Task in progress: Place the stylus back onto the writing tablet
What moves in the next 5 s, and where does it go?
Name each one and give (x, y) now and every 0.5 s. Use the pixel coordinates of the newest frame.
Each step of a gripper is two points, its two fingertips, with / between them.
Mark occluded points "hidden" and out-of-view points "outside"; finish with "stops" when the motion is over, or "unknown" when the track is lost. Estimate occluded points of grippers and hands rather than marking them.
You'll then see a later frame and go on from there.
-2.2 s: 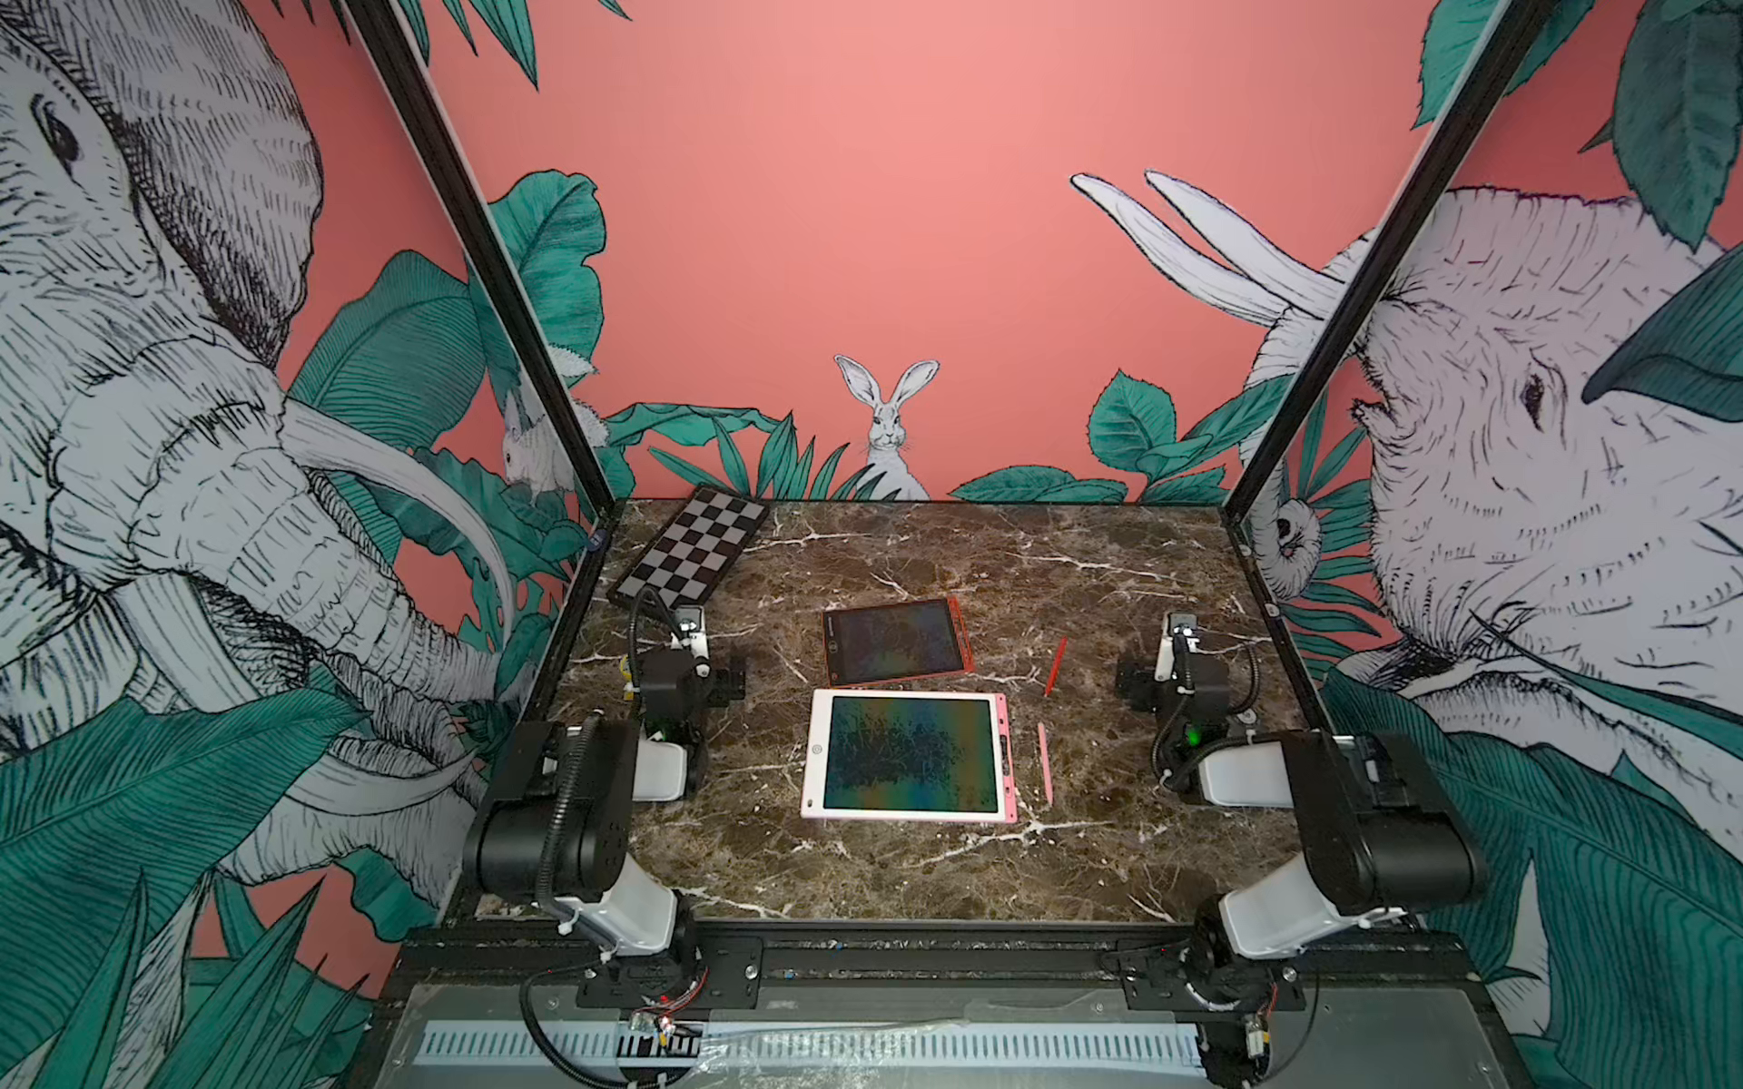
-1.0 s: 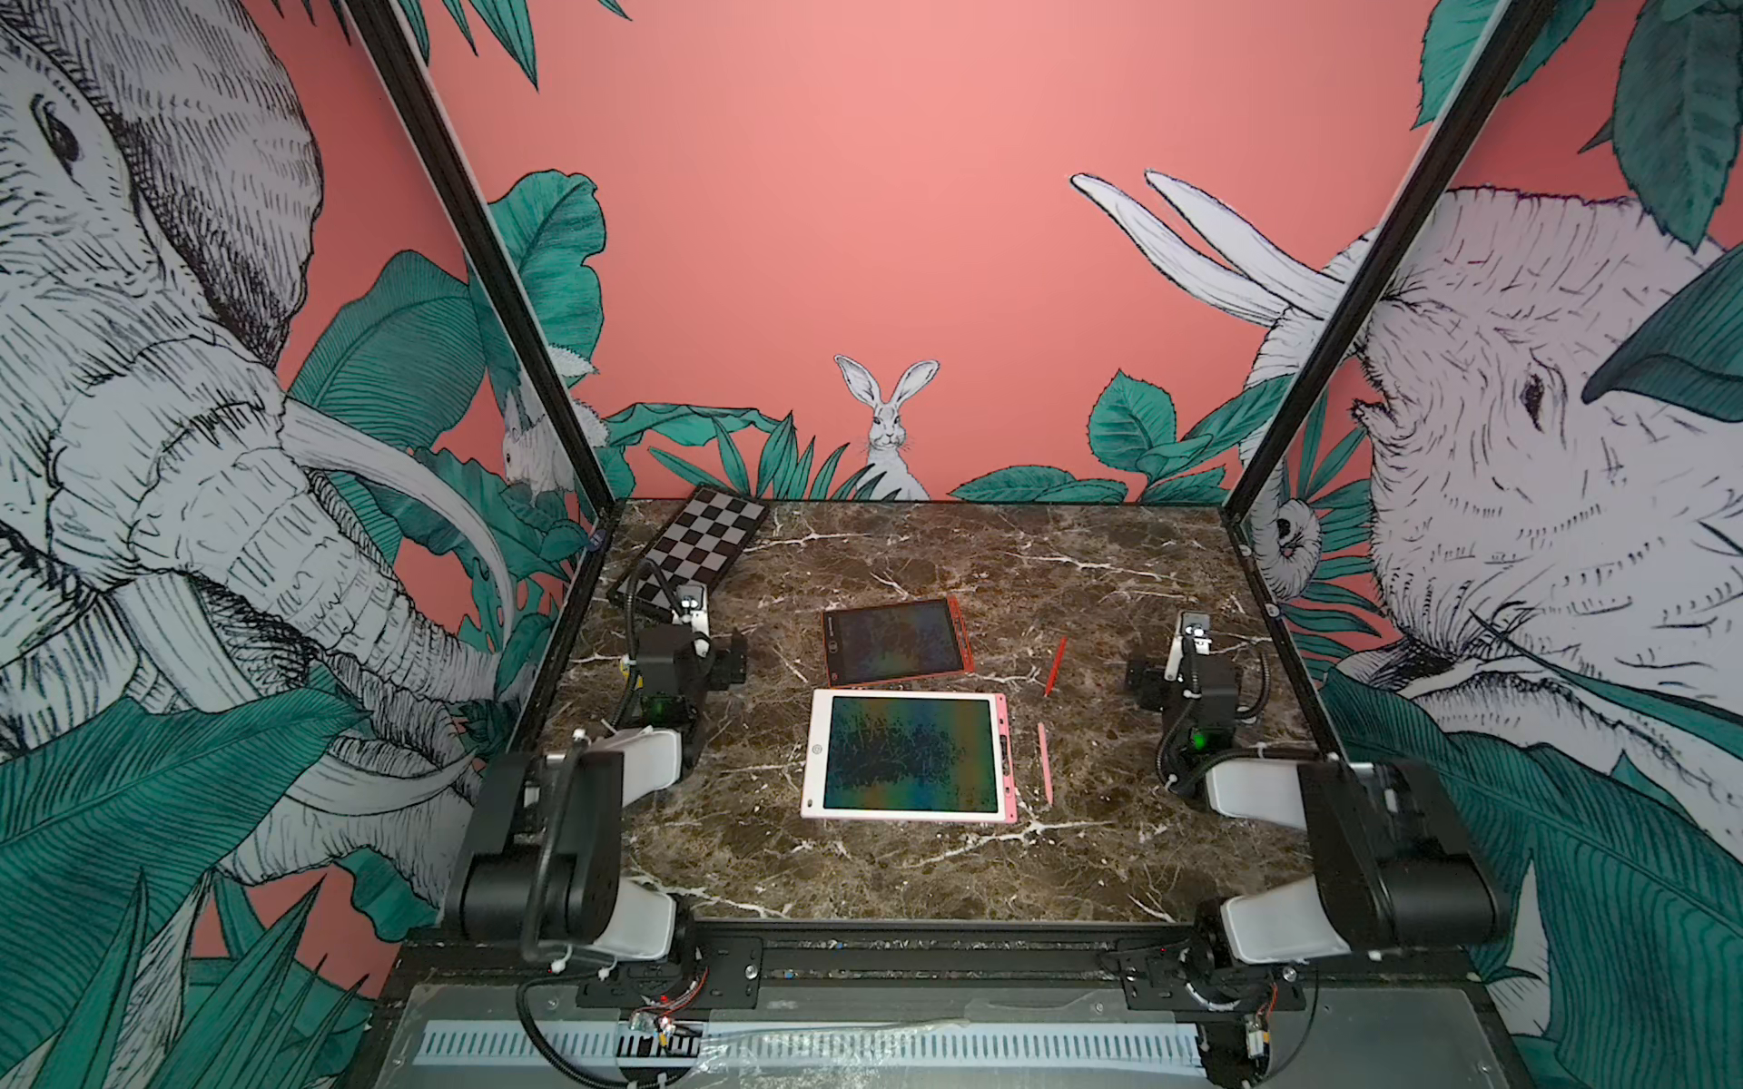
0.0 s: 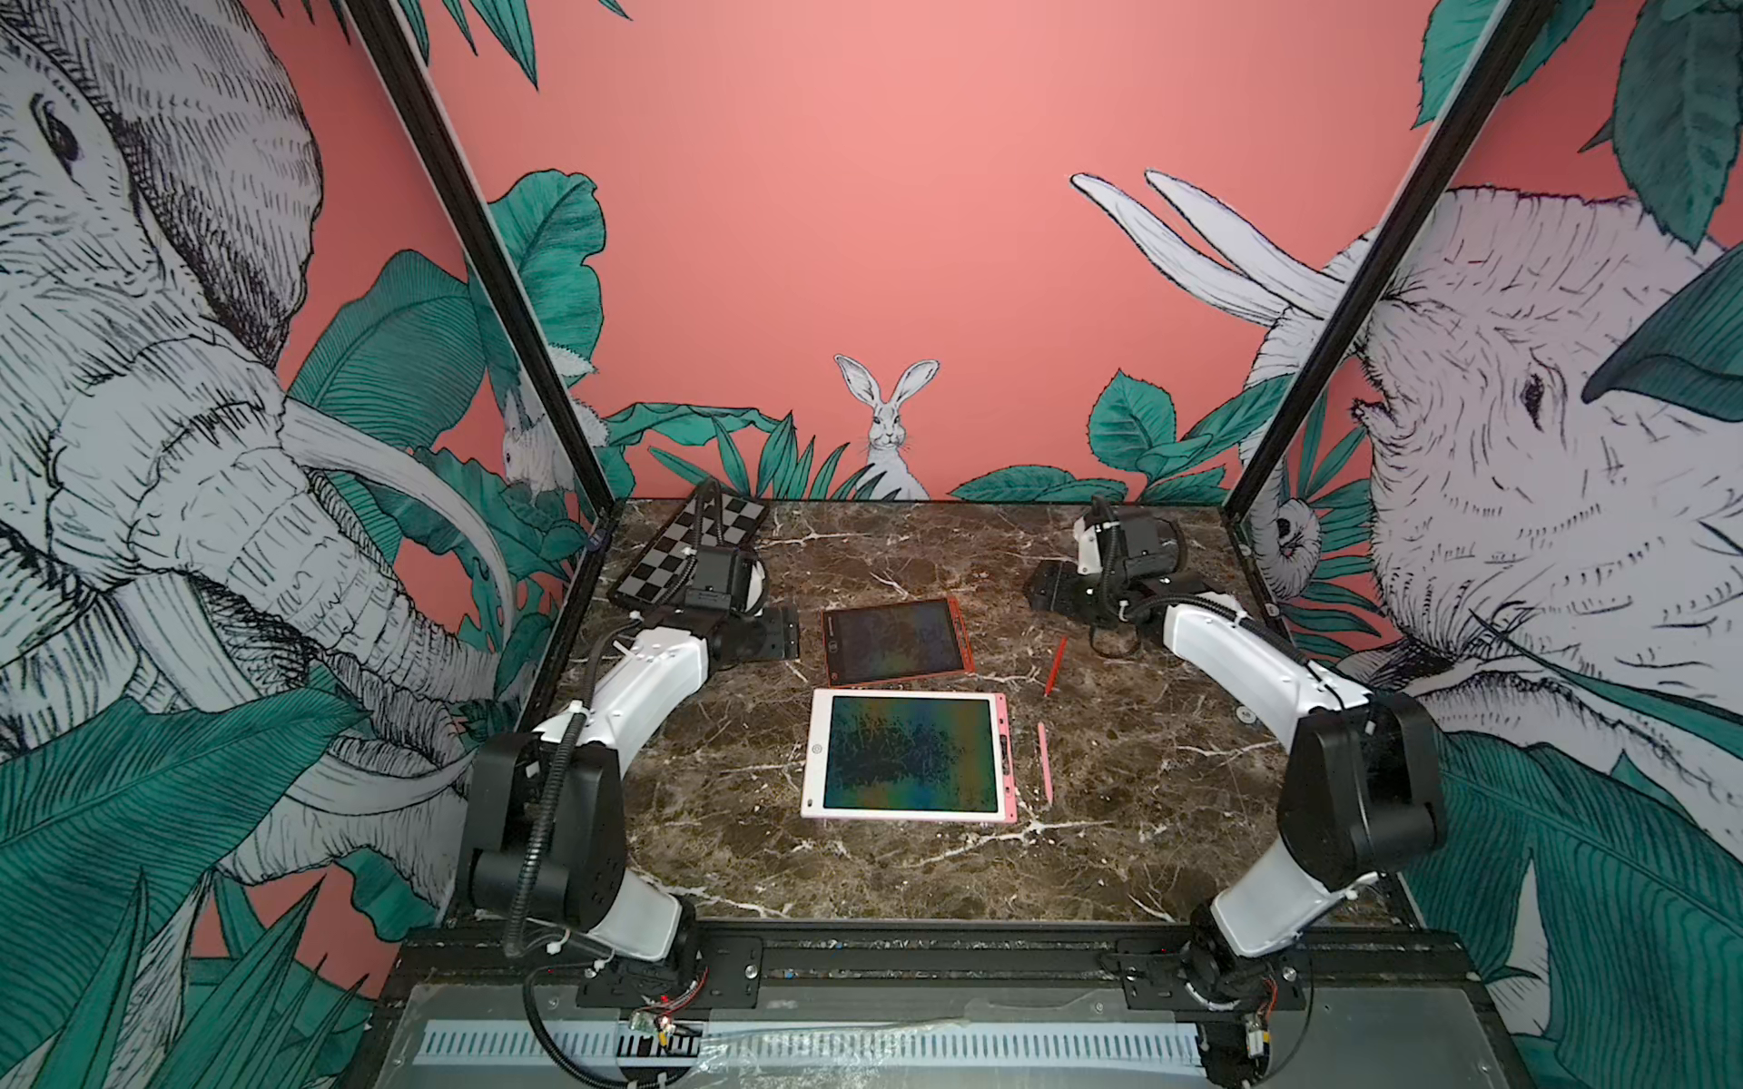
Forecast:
right gripper: (1029, 602)/(1046, 588) (1033, 626)/(1055, 619) (1036, 651)/(1065, 650) (1038, 664)/(1068, 667) (1041, 664)/(1063, 665) (1042, 663)/(1058, 663) (1037, 653)/(1053, 653) (1019, 630)/(1047, 630) (1018, 648)/(1048, 651) stops

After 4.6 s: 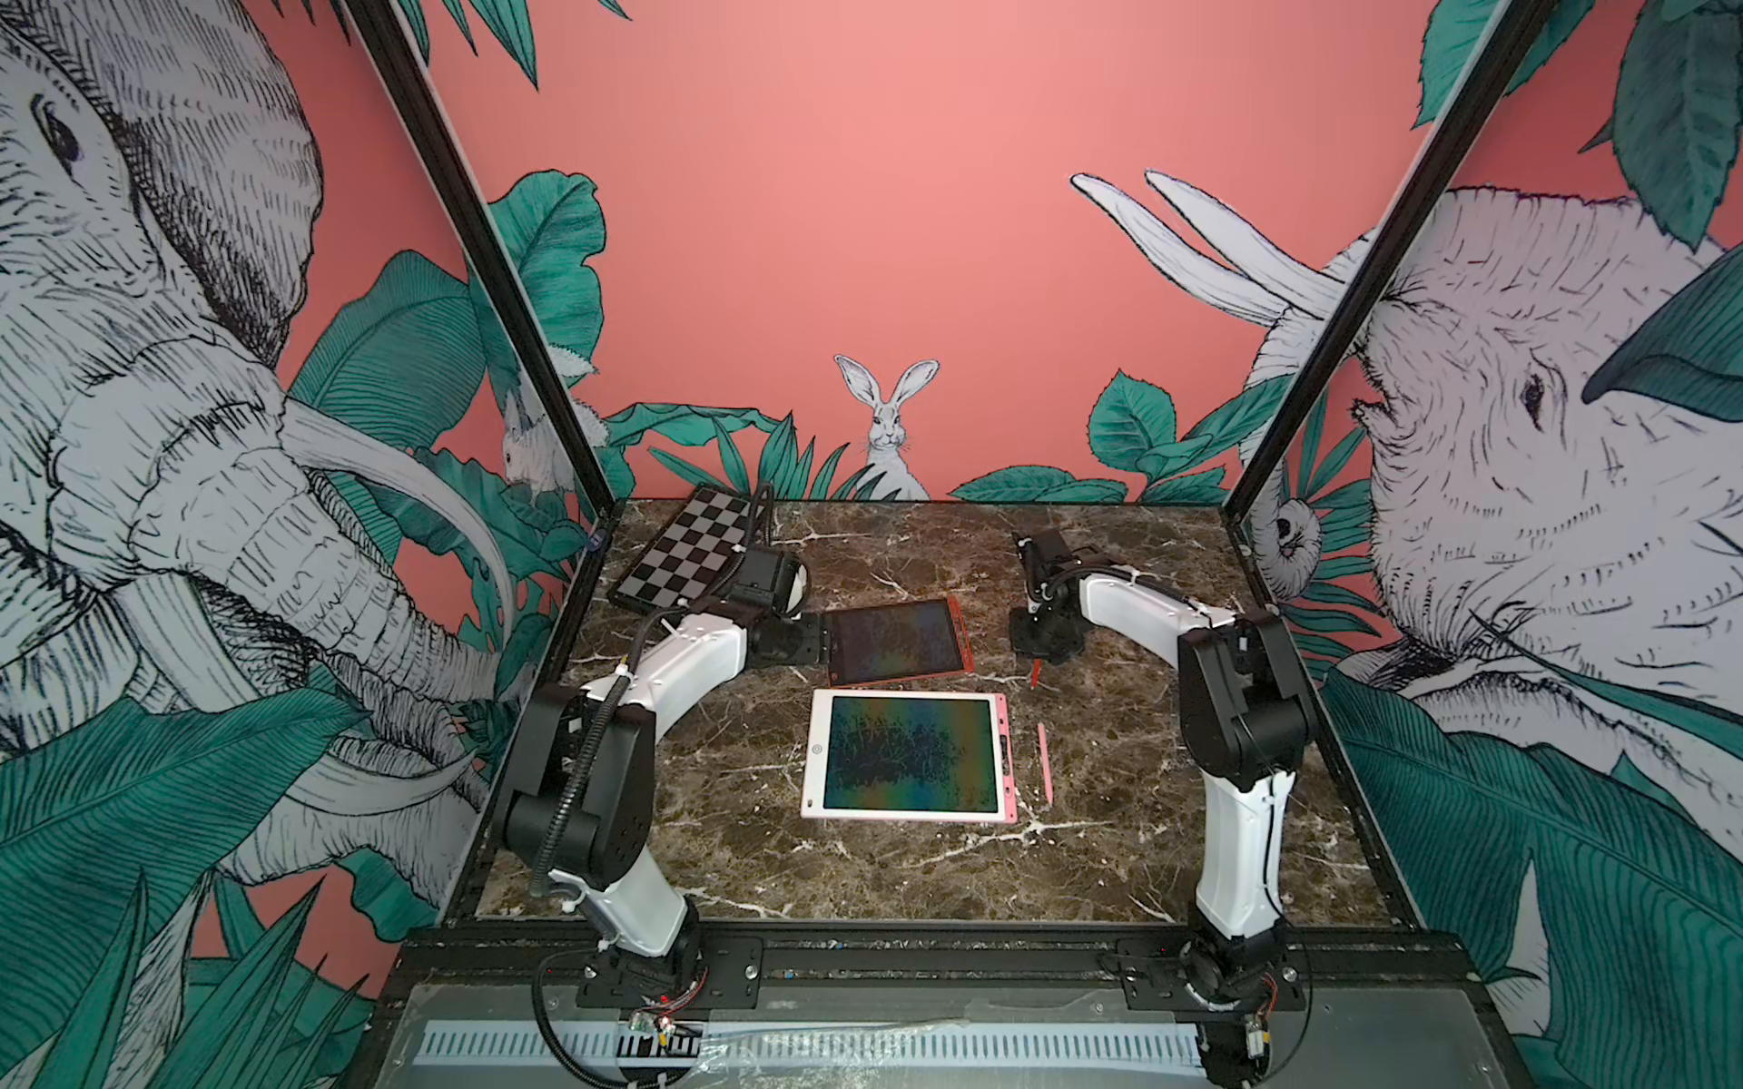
red stylus: (1038, 662) (1038, 662) (1038, 662) (1040, 661) (1036, 654) (1016, 627) (973, 628) stops
right gripper: (1021, 656)/(1049, 659) (1026, 658)/(1047, 659) (1031, 659)/(1046, 659) (1032, 658)/(1043, 658) (1031, 651)/(1042, 651) (1010, 617)/(1021, 617) (968, 615)/(978, 615) (957, 619)/(968, 619) stops

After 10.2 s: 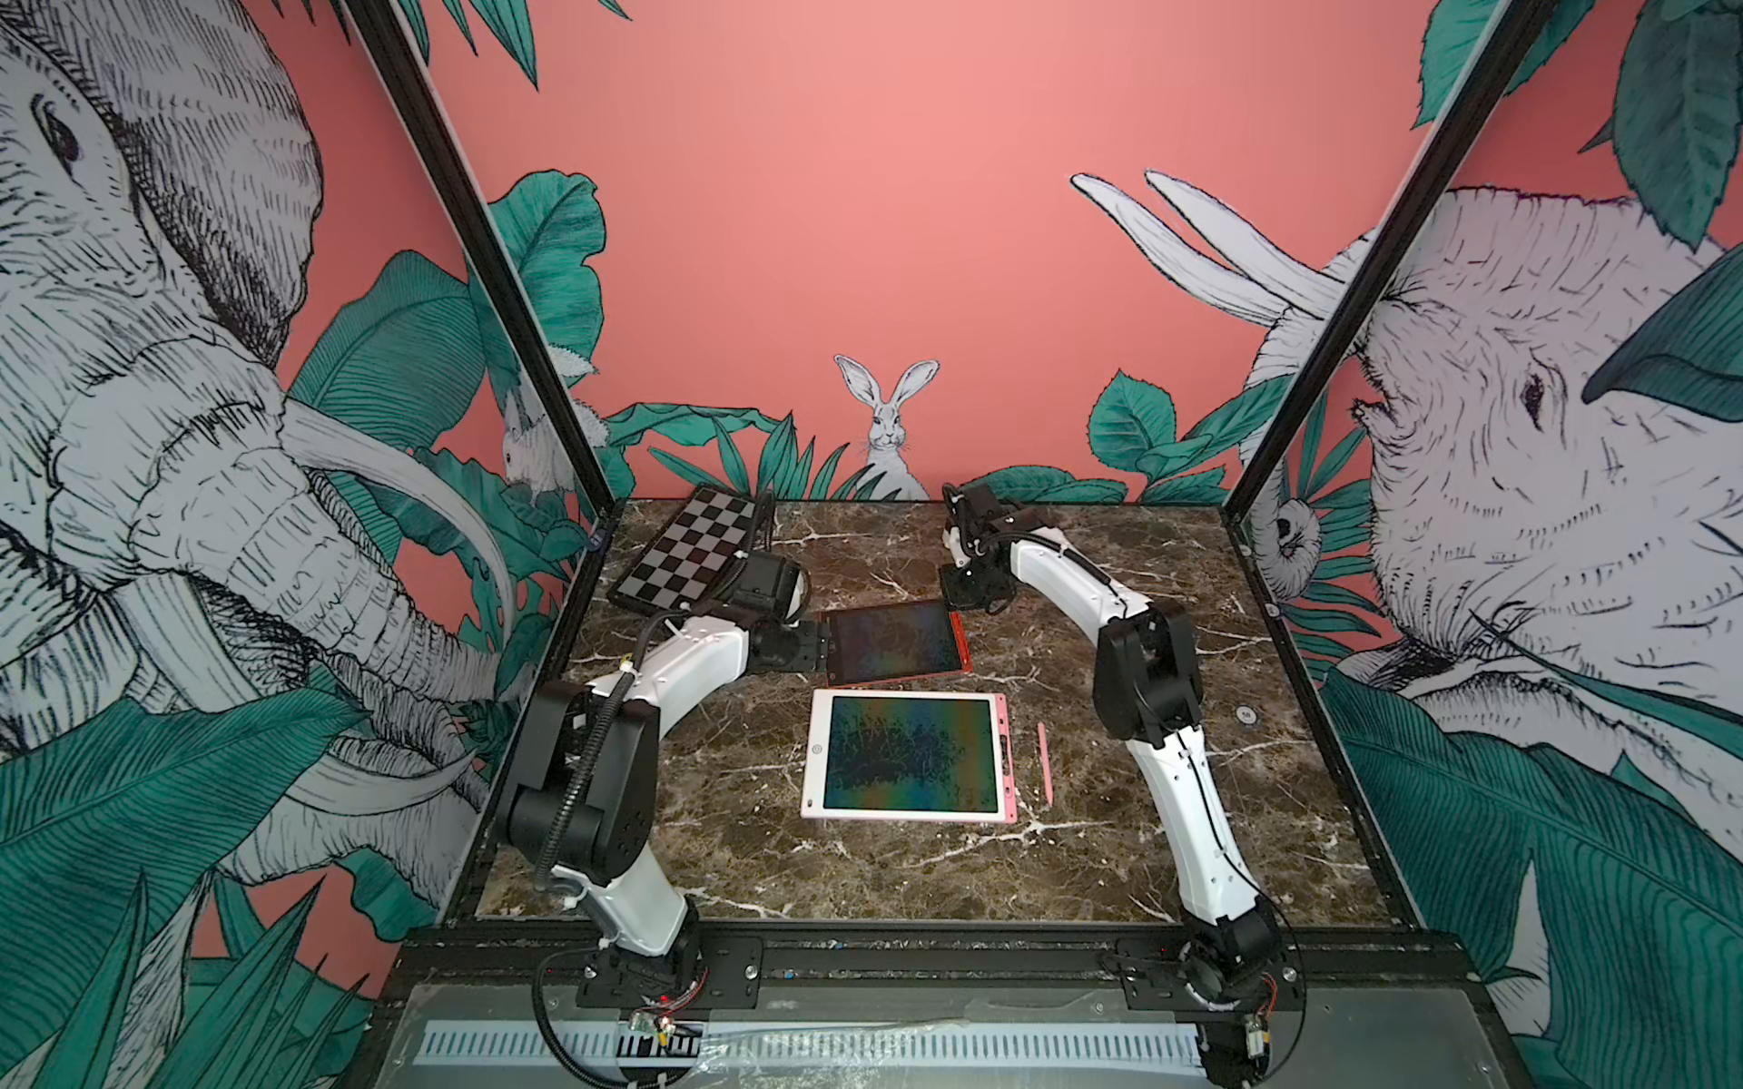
right gripper: (953, 610)/(961, 610) (953, 615)/(961, 615) (953, 615)/(961, 615) (955, 617)/(964, 617) (953, 618)/(961, 618) (953, 627)/(961, 627) (953, 617)/(961, 617) (955, 631)/(964, 631) (956, 637)/(964, 637) (977, 647)/(987, 648) (1015, 684)/(1032, 688)

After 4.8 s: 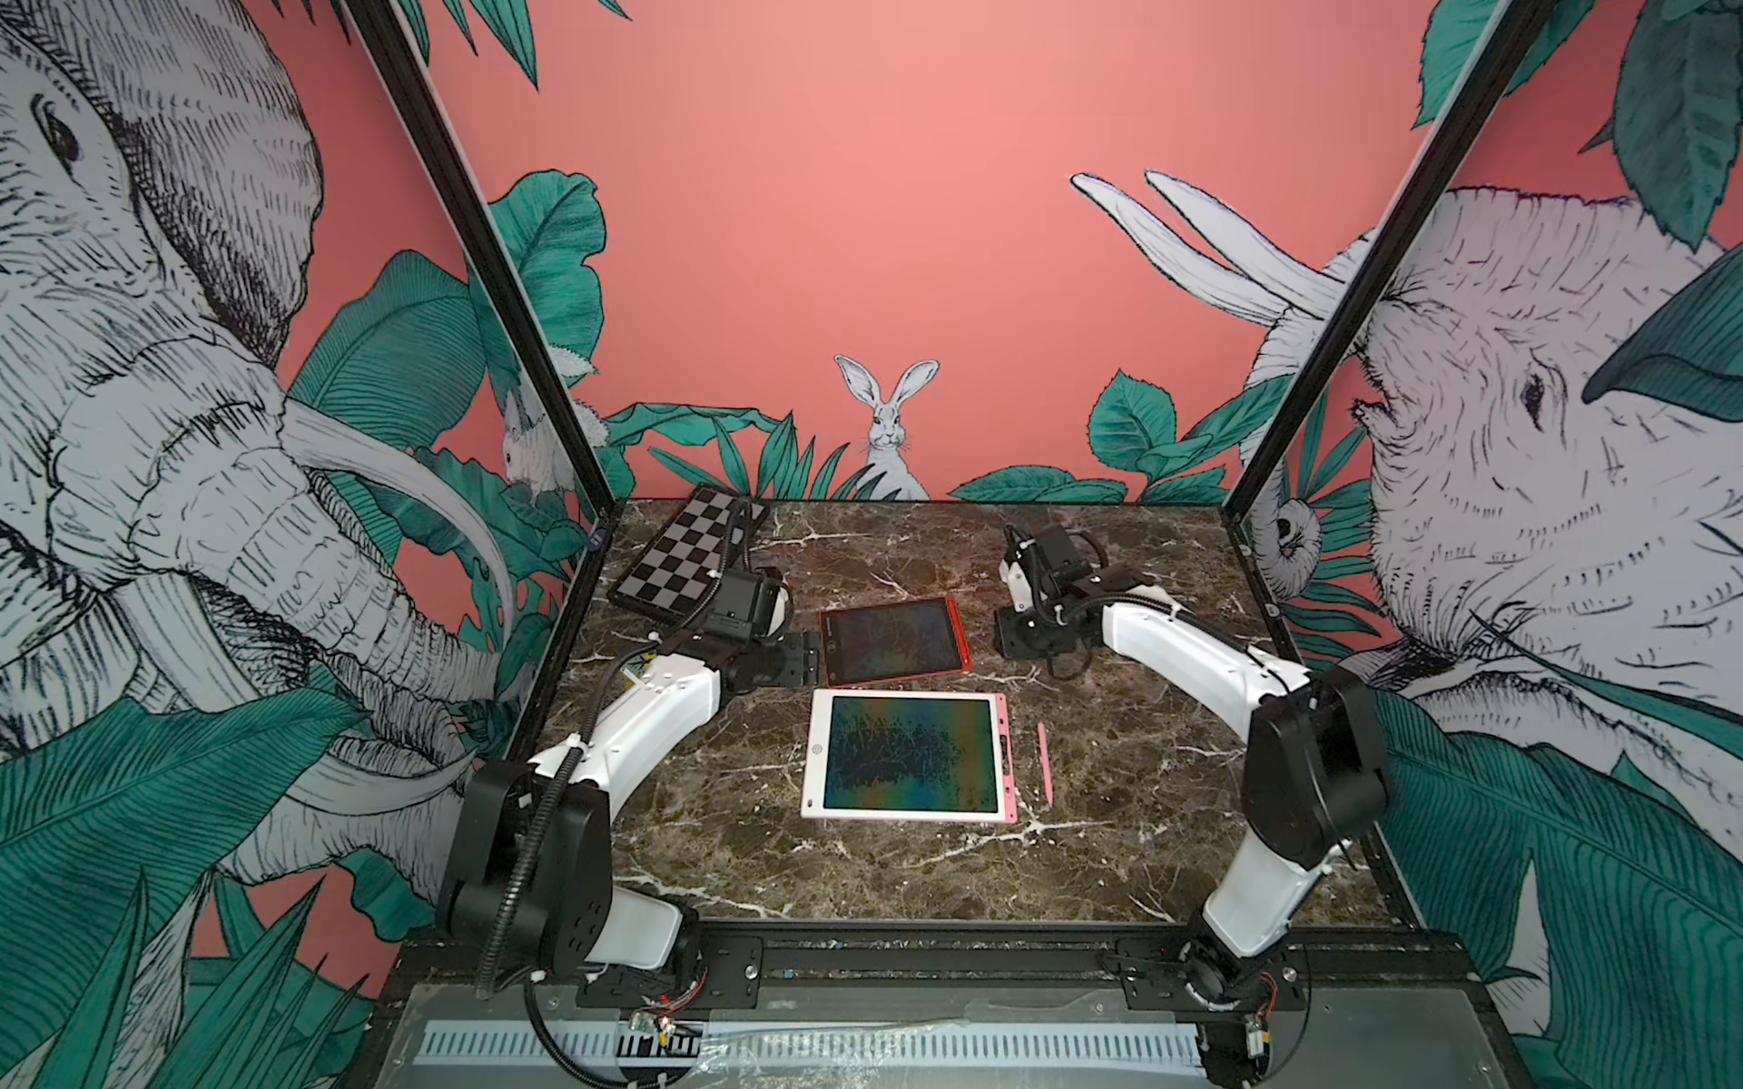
pink stylus: (1046, 762) (1046, 762) (1046, 762) (1046, 762) (1046, 762) (1043, 753) (1024, 756) (1006, 762) stops
left gripper: (817, 640)/(814, 683) (821, 677)/(816, 718) (823, 696)/(816, 740) stops
right gripper: (999, 653)/(1013, 656) (1038, 731)/(1060, 736) (1044, 764)/(1071, 767) (1034, 770)/(1063, 770) (1036, 765)/(1054, 765) (1035, 760)/(1049, 760) (1017, 763)/(1029, 763) stops

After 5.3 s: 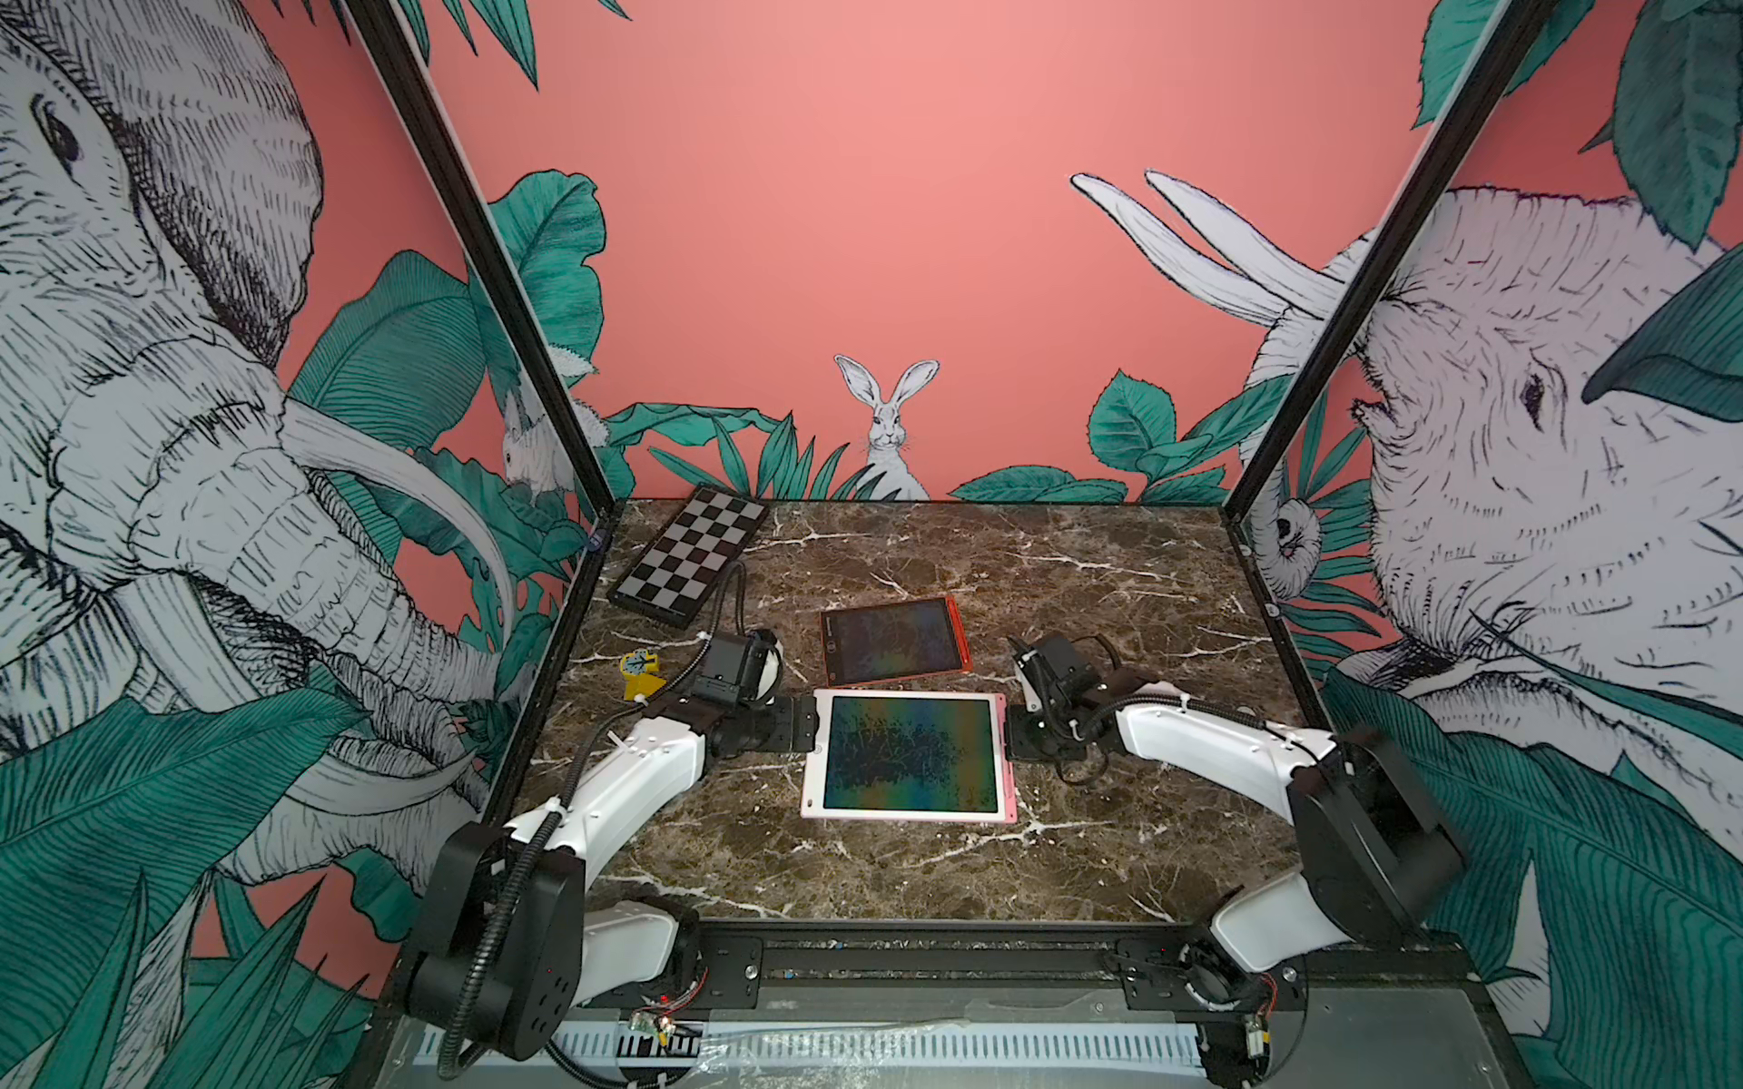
right gripper: (1010, 760)/(1027, 760) (1008, 757)/(1019, 757) (1005, 760)/(1013, 760) (1002, 757)/(1010, 757) (1000, 757)/(1008, 757) (997, 757)/(1005, 757) (999, 754)/(1007, 754) (995, 727)/(1003, 727) stops

